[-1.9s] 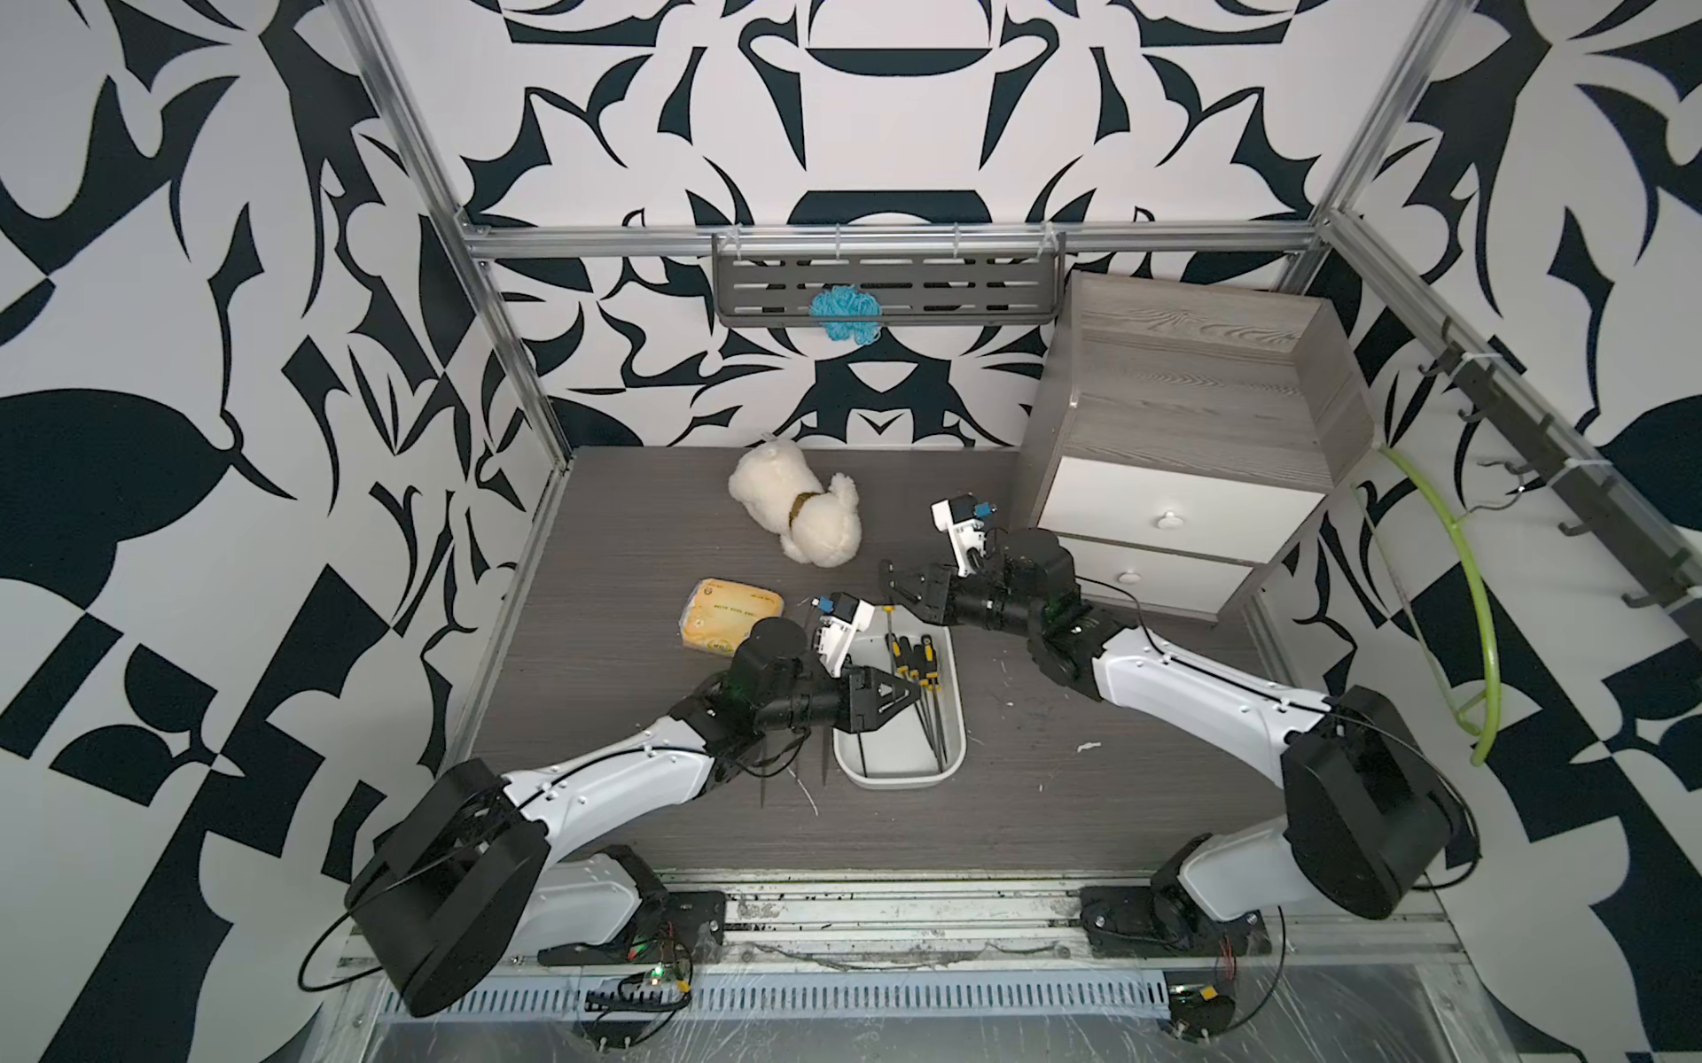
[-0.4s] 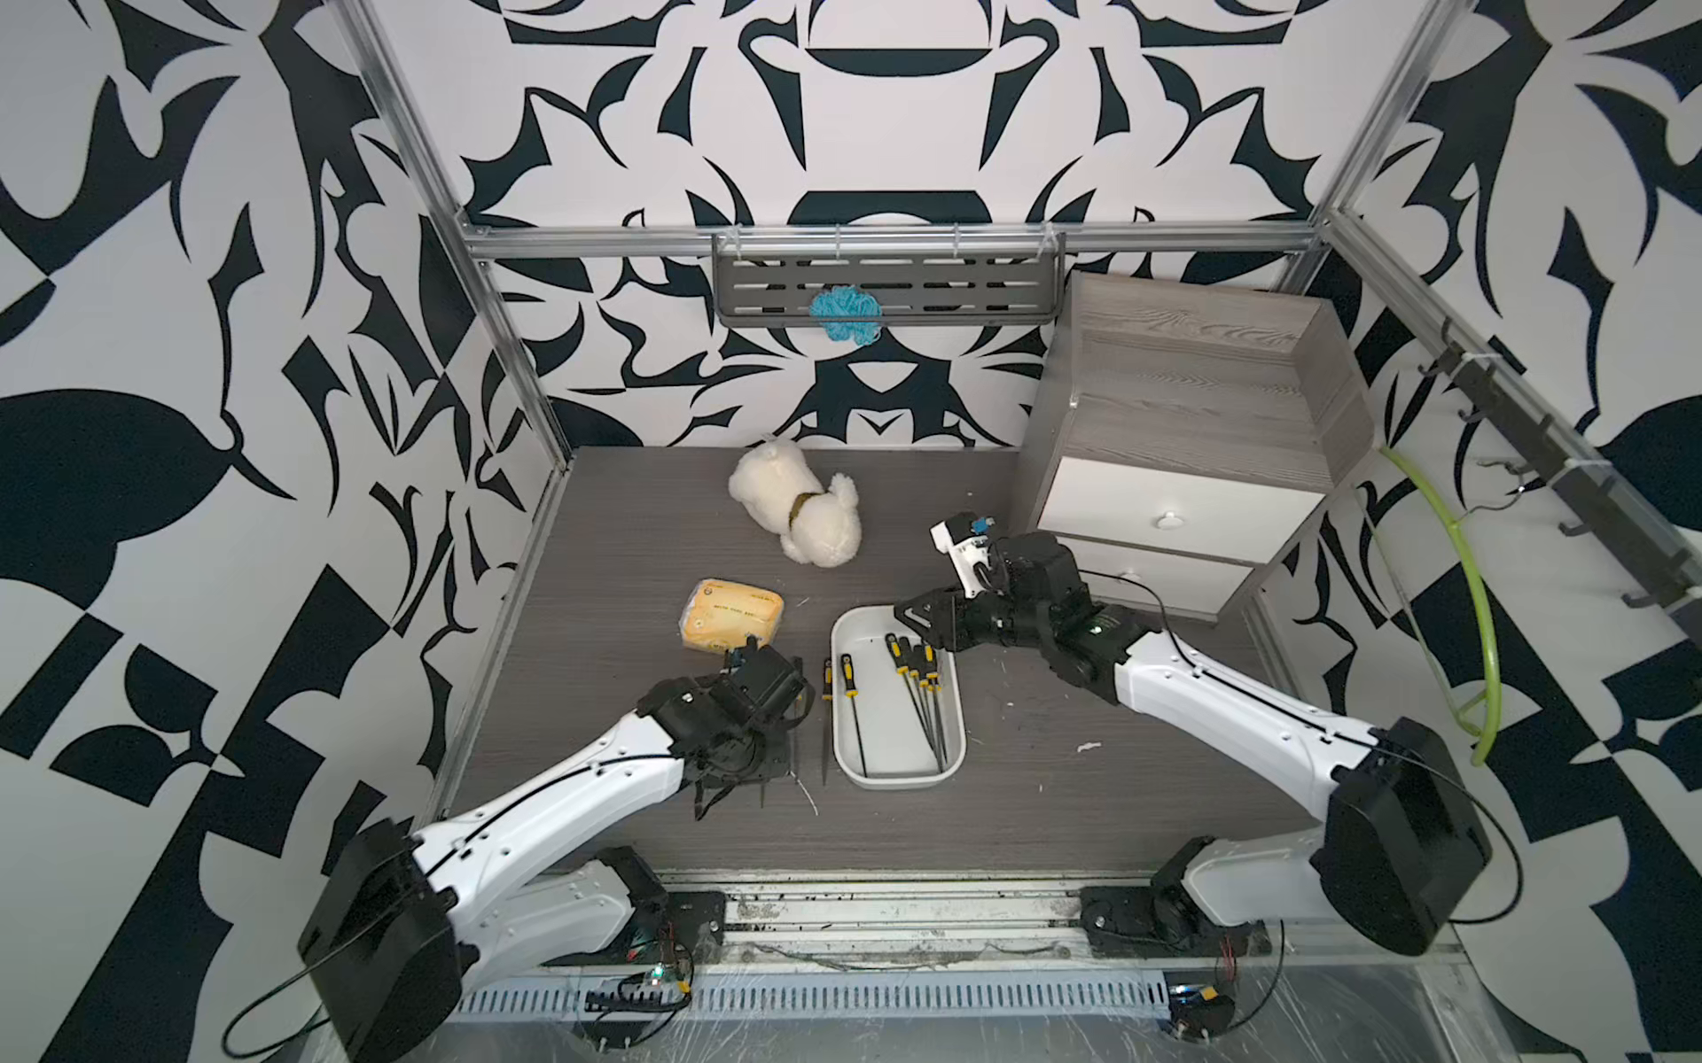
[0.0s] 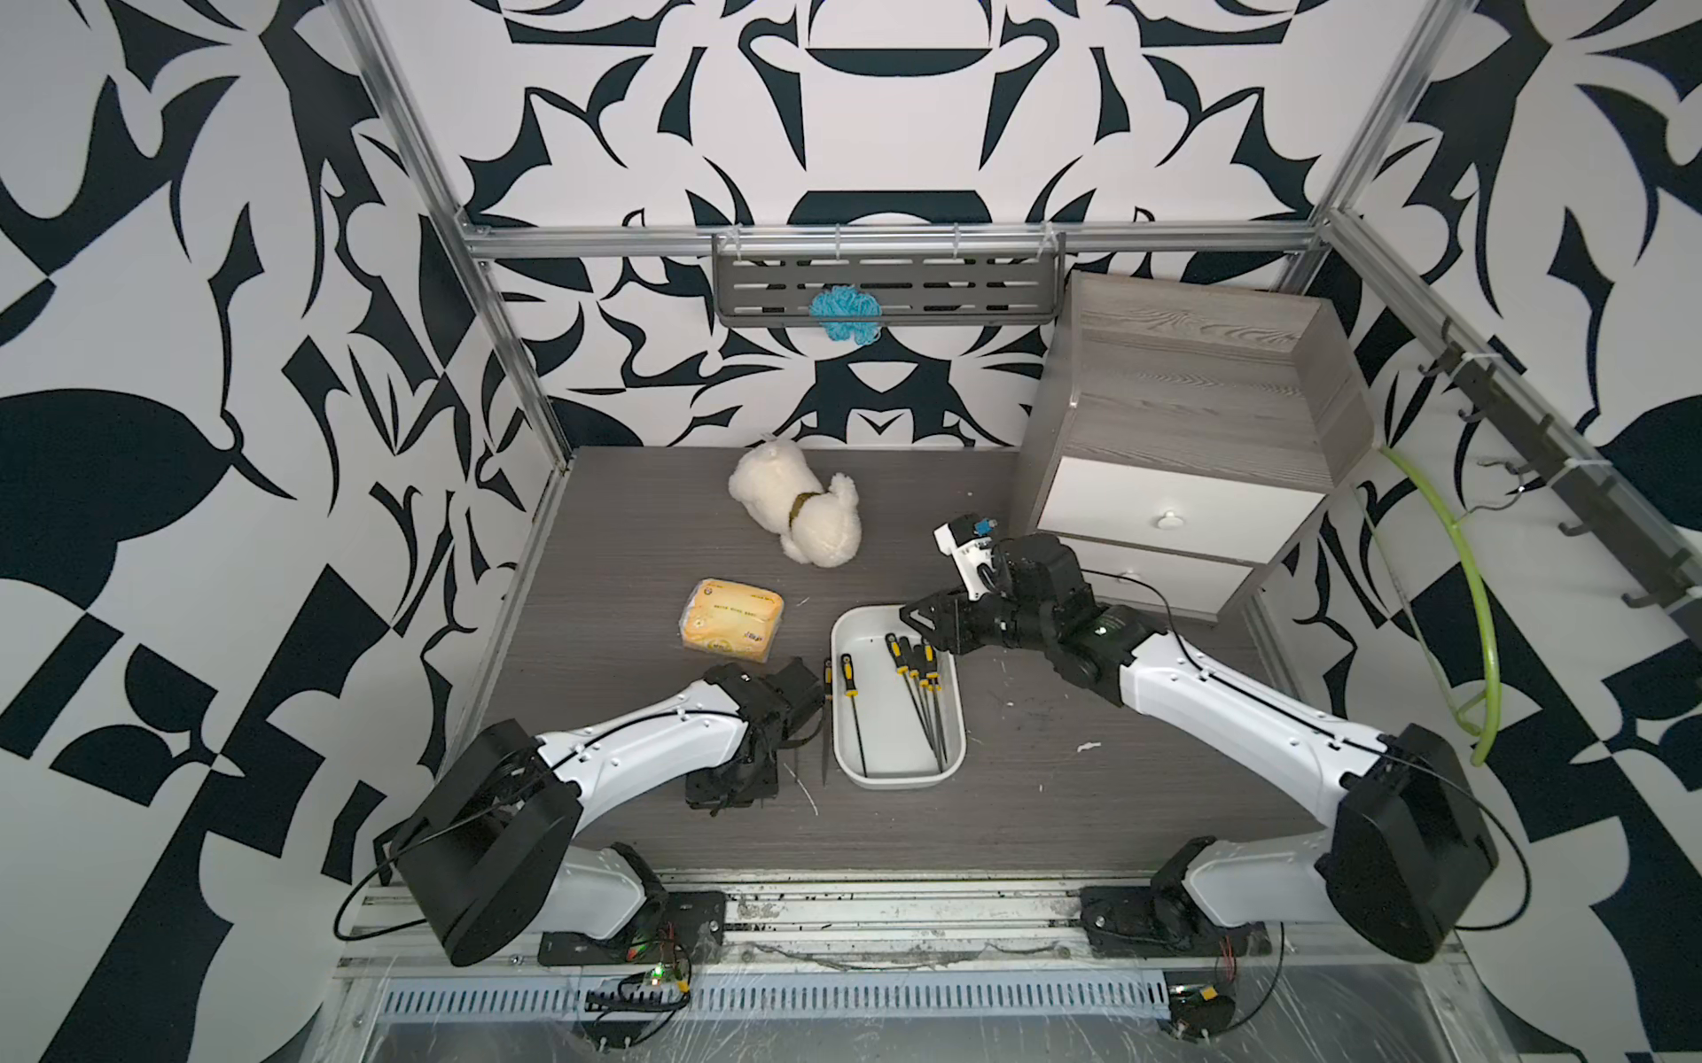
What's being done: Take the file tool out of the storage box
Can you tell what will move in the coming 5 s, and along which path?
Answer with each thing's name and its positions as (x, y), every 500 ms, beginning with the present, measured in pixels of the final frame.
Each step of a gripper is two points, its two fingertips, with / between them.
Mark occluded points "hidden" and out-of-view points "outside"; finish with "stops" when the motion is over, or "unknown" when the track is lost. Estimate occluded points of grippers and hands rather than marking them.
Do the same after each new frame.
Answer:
left gripper: (739, 773)/(747, 773) (737, 771)/(745, 771) (734, 773)/(745, 773) (729, 775)/(753, 775) (754, 739)/(772, 749) (826, 670)/(826, 704) (844, 663)/(844, 702) stops
right gripper: (899, 609)/(918, 640) (902, 609)/(920, 640) (902, 609)/(920, 640) (872, 631)/(890, 660) (842, 664)/(867, 681) (842, 675)/(867, 685) (846, 674)/(867, 680) stops

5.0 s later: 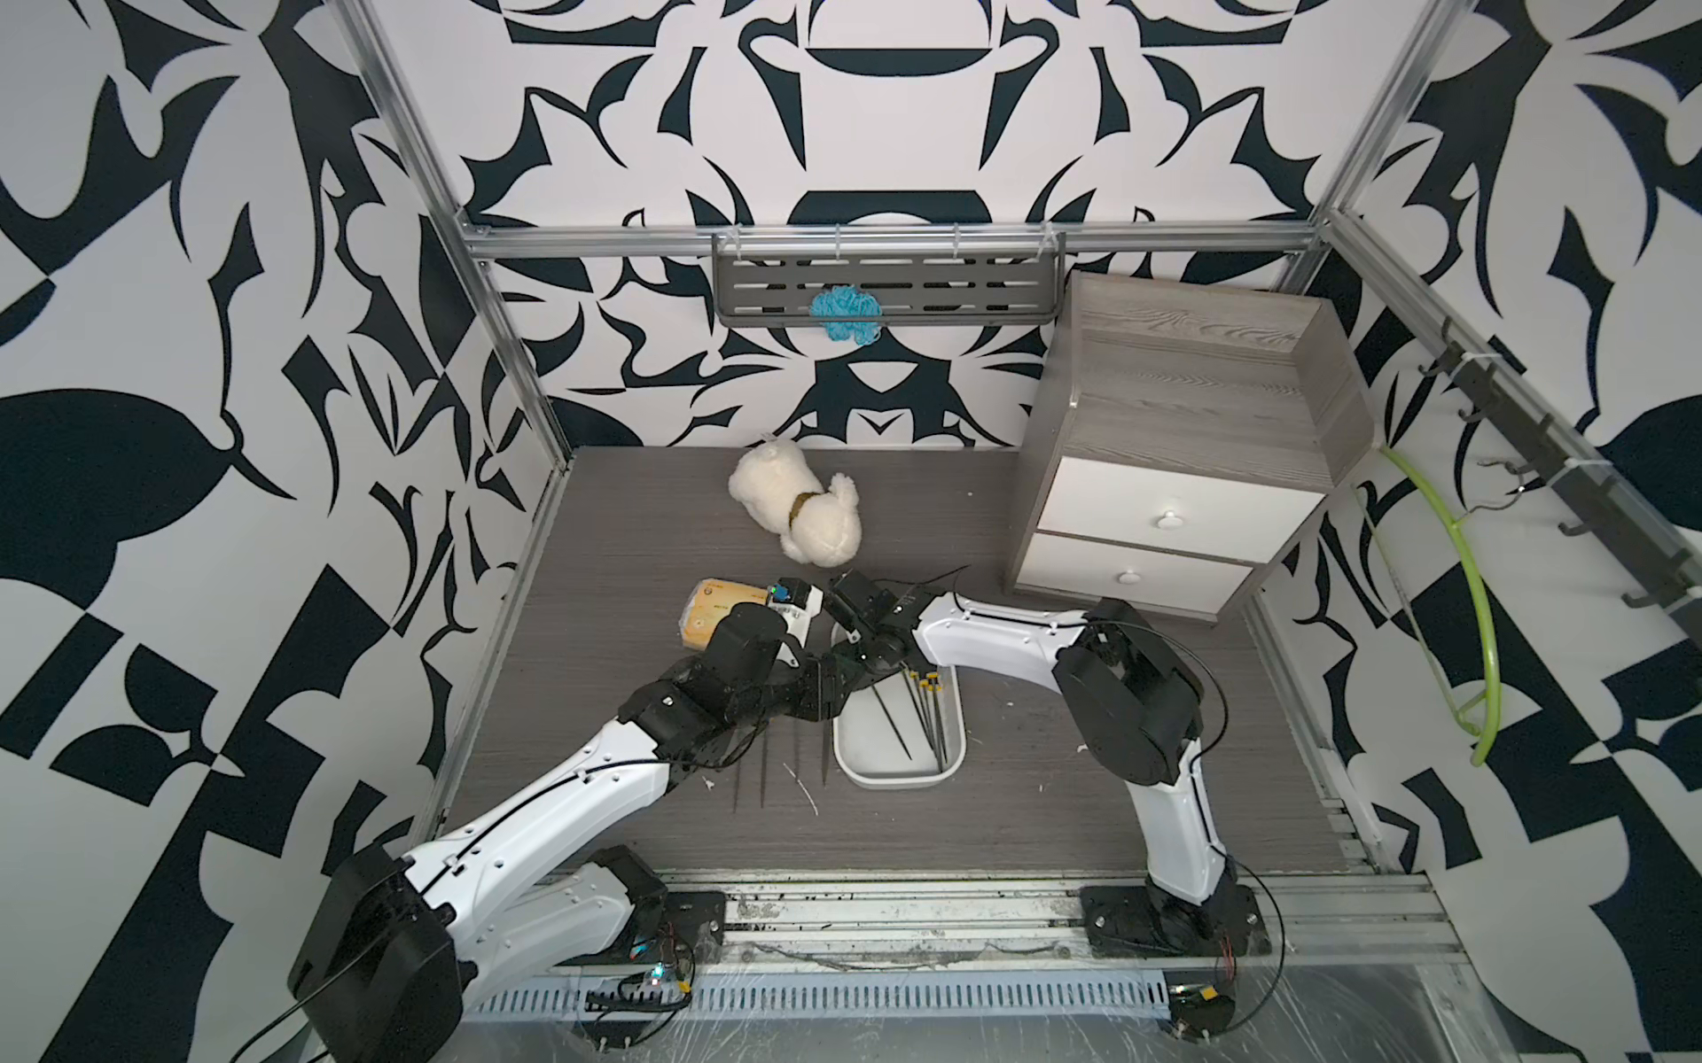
black and yellow handled file: (878, 699) (872, 683) (887, 654) (897, 638) (893, 632) (879, 634) (750, 703) (725, 740) stops
left gripper: (854, 667)/(851, 707) (872, 675)/(856, 712) (912, 702)/(900, 731) (931, 706)/(924, 723) (925, 702)/(922, 712) (904, 703)/(902, 713) (750, 733)/(758, 733) (720, 773)/(728, 773) (714, 775)/(725, 775) (710, 776)/(732, 776) (742, 725)/(760, 740)
right gripper: (856, 667)/(867, 670) (848, 646)/(859, 651) (875, 610)/(878, 621) (889, 590)/(889, 604) (888, 587)/(888, 601) (883, 583)/(892, 615) (889, 601)/(910, 633) (893, 606)/(914, 638) (896, 606)/(918, 638) stops

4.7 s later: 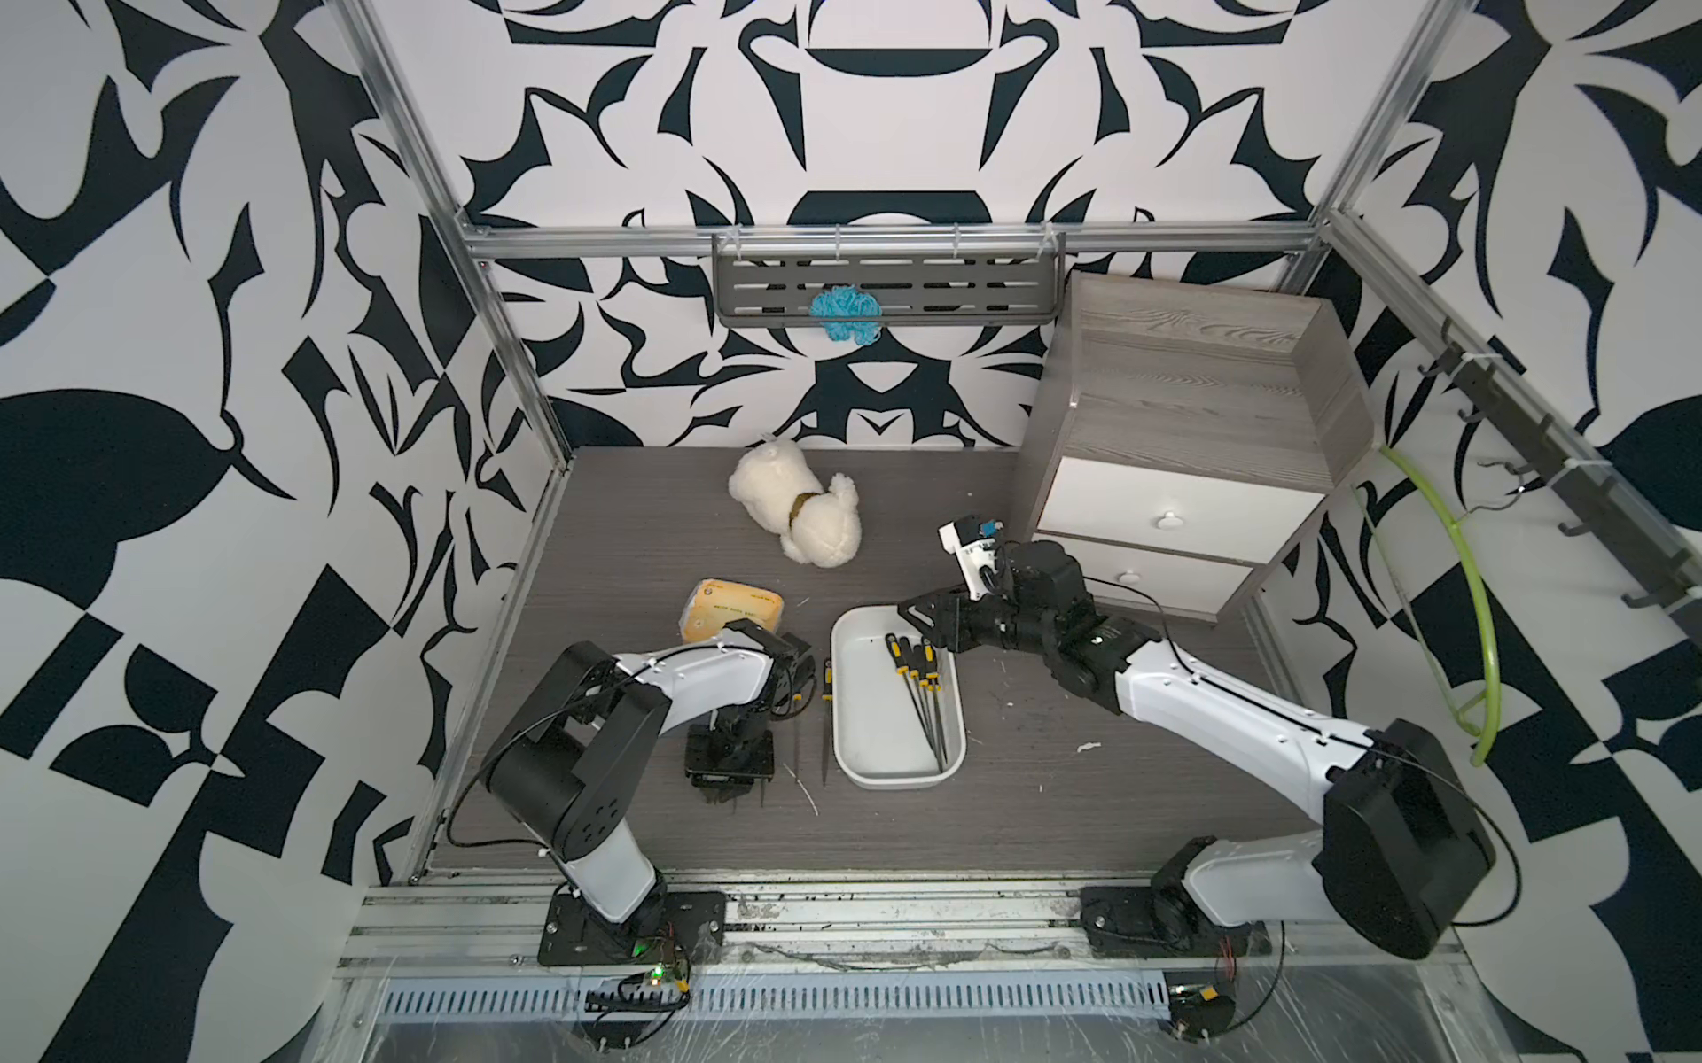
black and yellow handled file: (910, 691) (910, 691) (910, 691) (910, 691) (910, 691) (910, 691) (902, 691) (892, 692) (883, 685) (872, 654) (868, 654)
left gripper: (707, 776)/(737, 776) (765, 691)/(775, 715) (843, 630)/(842, 666) (894, 631)/(906, 651) (888, 656)/(917, 659) (886, 661)/(915, 663) (888, 660)/(907, 662) (888, 660)/(901, 663) (885, 651)/(894, 655) (875, 609)/(875, 622) (871, 604)/(871, 618)
right gripper: (896, 606)/(918, 638) (914, 606)/(937, 640) (940, 613)/(967, 652) (969, 621)/(998, 666) (978, 620)/(1007, 667) (976, 622)/(1006, 667) (976, 622)/(1005, 667) (975, 622)/(1004, 667) (971, 622)/(1000, 668) (960, 625)/(992, 670) (905, 663)/(934, 693)

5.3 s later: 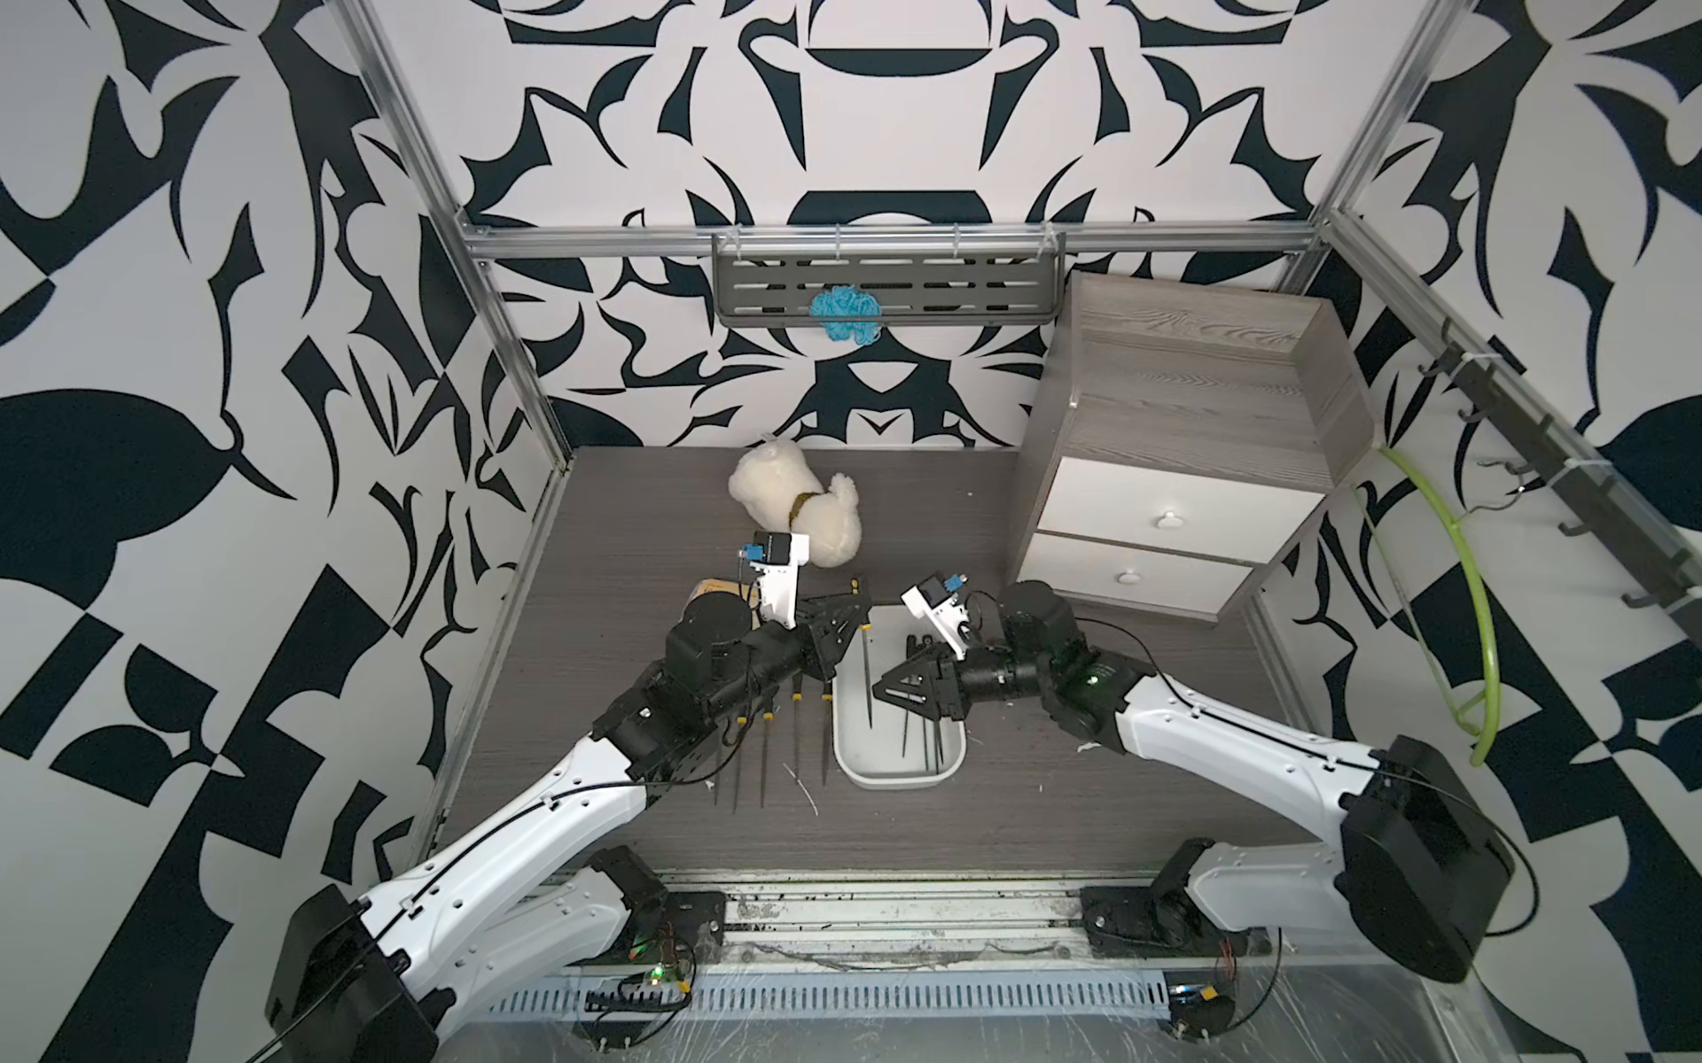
black and yellow handled file: (864, 654) (859, 651) (864, 651) (933, 657) (1007, 705) (992, 716) stops
left gripper: (867, 603)/(867, 617) (862, 606)/(862, 619) (863, 603)/(861, 624) (887, 604)/(858, 661) (910, 609)/(889, 657) (918, 617)/(897, 662) (921, 620)/(900, 664) (923, 622)/(902, 664) (924, 624)/(905, 665) (924, 634)/(913, 670) (923, 648)/(912, 674)
right gripper: (872, 688)/(899, 710) (854, 707)/(870, 720) (858, 702)/(864, 710) (928, 705)/(937, 715) (1007, 750)/(1017, 750) (992, 752)/(1002, 752) (981, 751)/(992, 751) (978, 749)/(994, 749) (975, 749)/(1001, 749) (975, 713)/(998, 724) (977, 655)/(989, 687)

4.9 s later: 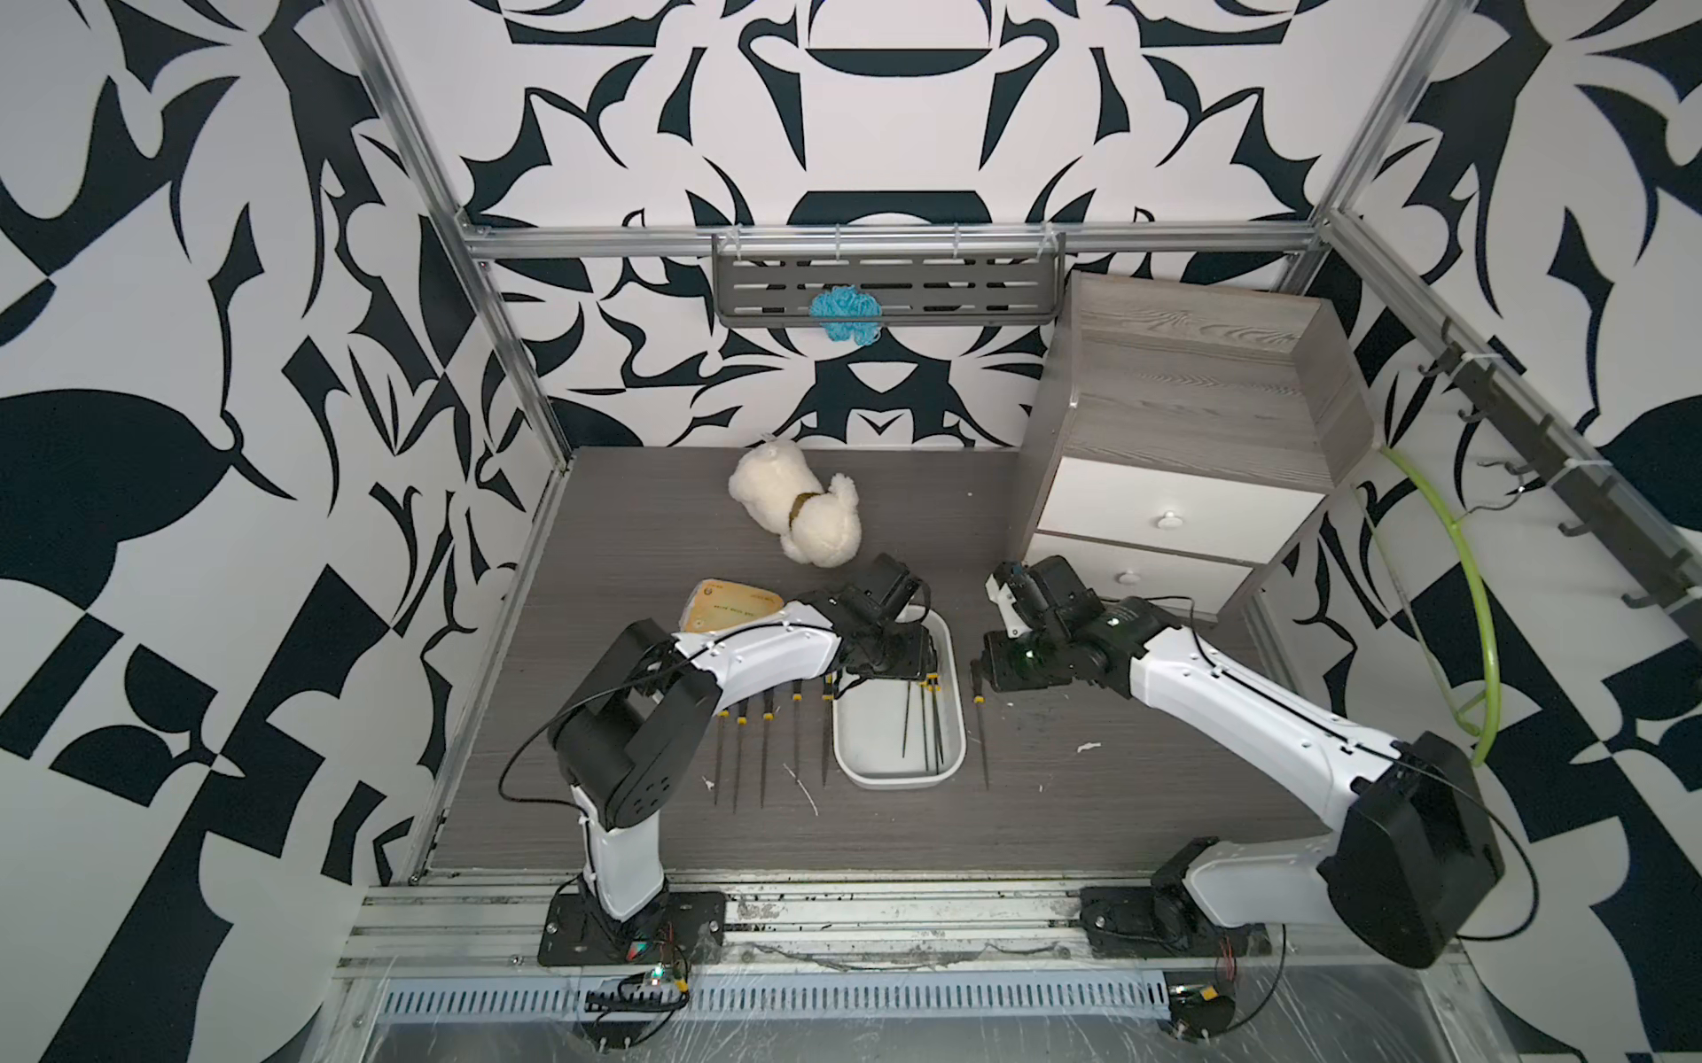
black and yellow handled file: (907, 696) (907, 696) (900, 691) (896, 688) (892, 659) (879, 647) (873, 651) (872, 653) (886, 653) (981, 658) (1007, 698)
left gripper: (923, 646)/(915, 675) (923, 656)/(903, 669) (914, 663)/(897, 665) (910, 663)/(898, 663) (899, 628)/(892, 635) (883, 605)/(880, 618) (880, 606)/(878, 620) (880, 608)/(876, 629) (886, 609)/(877, 646) (896, 602)/(876, 654) (917, 612)/(899, 659)
right gripper: (979, 654)/(989, 686) (973, 660)/(987, 692) (971, 662)/(987, 694) (971, 662)/(987, 694) (965, 663)/(984, 696) (932, 670)/(957, 701) (872, 714)/(896, 734) (868, 710)/(882, 722) (883, 703)/(891, 712) (978, 716)/(986, 724) (1008, 745)/(1018, 747)

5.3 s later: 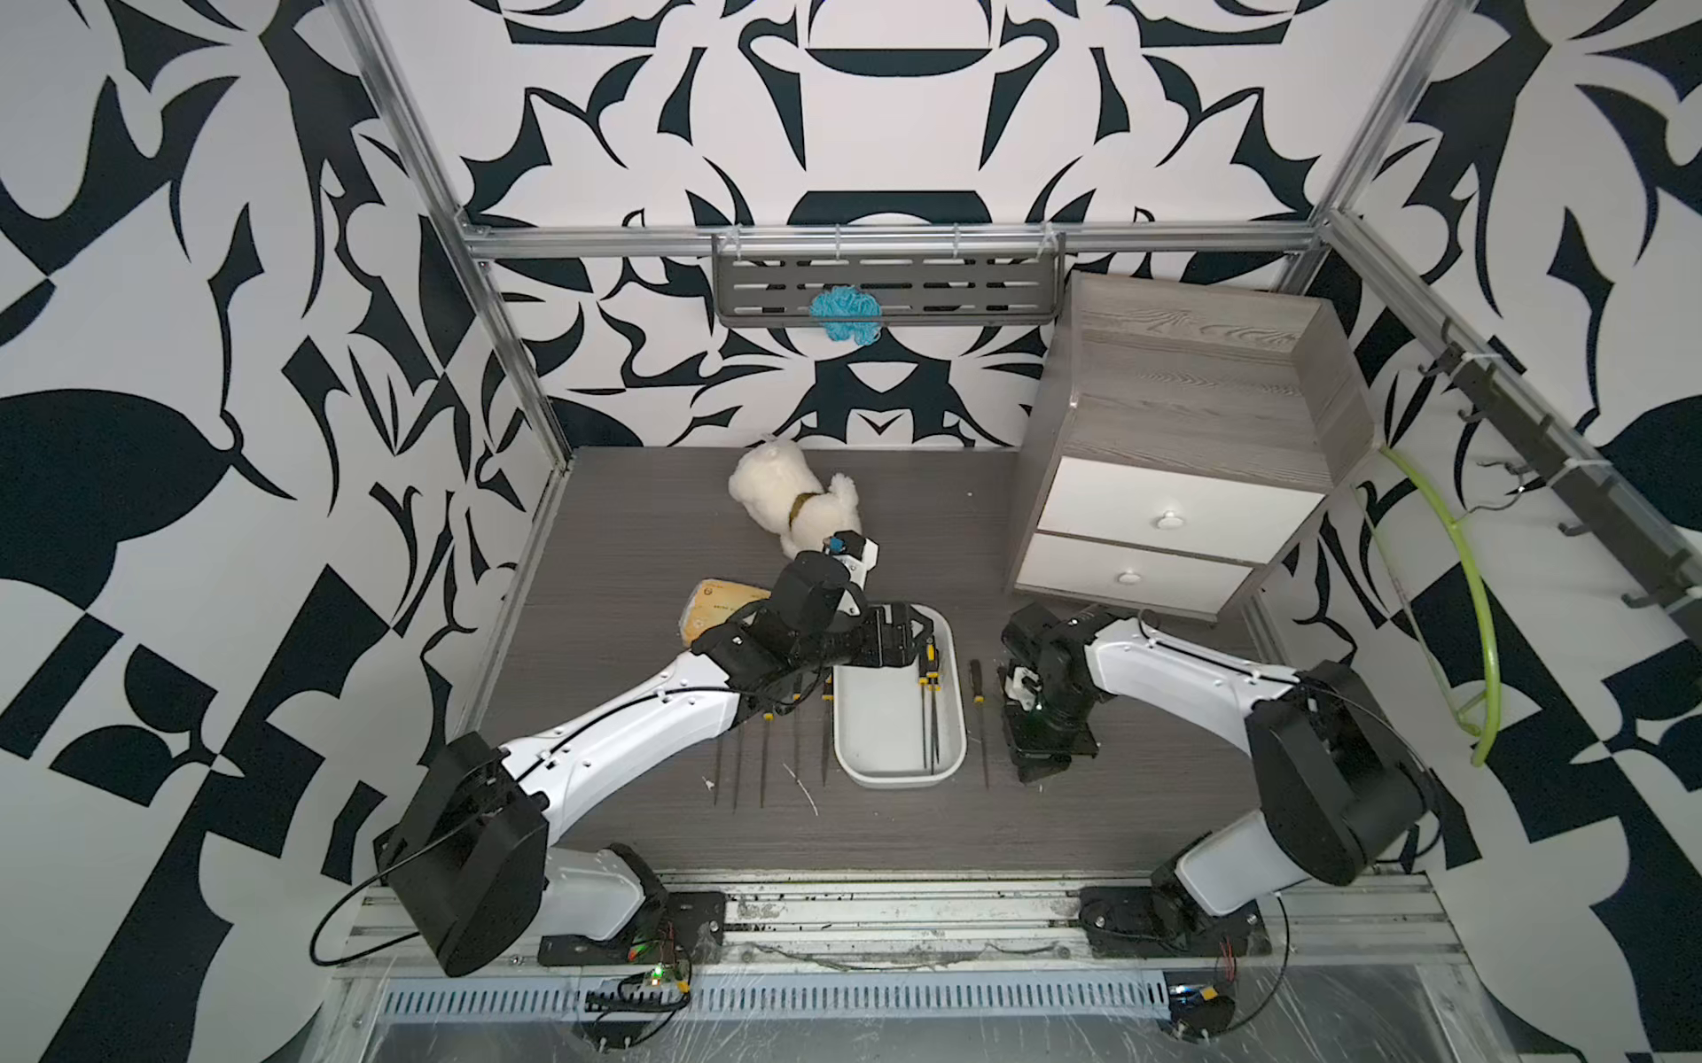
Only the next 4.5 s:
black and yellow handled file: (933, 696) (933, 696) (933, 696) (933, 696) (933, 696) (930, 694) (919, 691) (909, 691) (901, 677) (891, 650)
black and yellow handled file: (923, 707) (923, 707) (923, 707) (923, 707) (919, 705) (903, 694) stops
black and yellow handled file: (933, 710) (933, 710) (933, 710) (933, 710) (929, 708) (910, 703) (898, 708) stops
left gripper: (928, 619)/(912, 662) (934, 627)/(921, 663) (939, 642)/(925, 670) (940, 653)/(922, 675) (943, 663)/(919, 674) (938, 667)/(915, 671) (929, 664)/(912, 665) (920, 663)/(906, 663) (909, 643)/(899, 648) (896, 608)/(891, 621)
right gripper: (1018, 760)/(1029, 760) (1013, 752)/(1025, 752) (1010, 749)/(1032, 749) (1009, 736)/(1036, 740) (1014, 688)/(1028, 717) (994, 688)/(1012, 715) (990, 690)/(1009, 716) (988, 691)/(1006, 718) (975, 690)/(996, 716) (951, 692)/(975, 719)

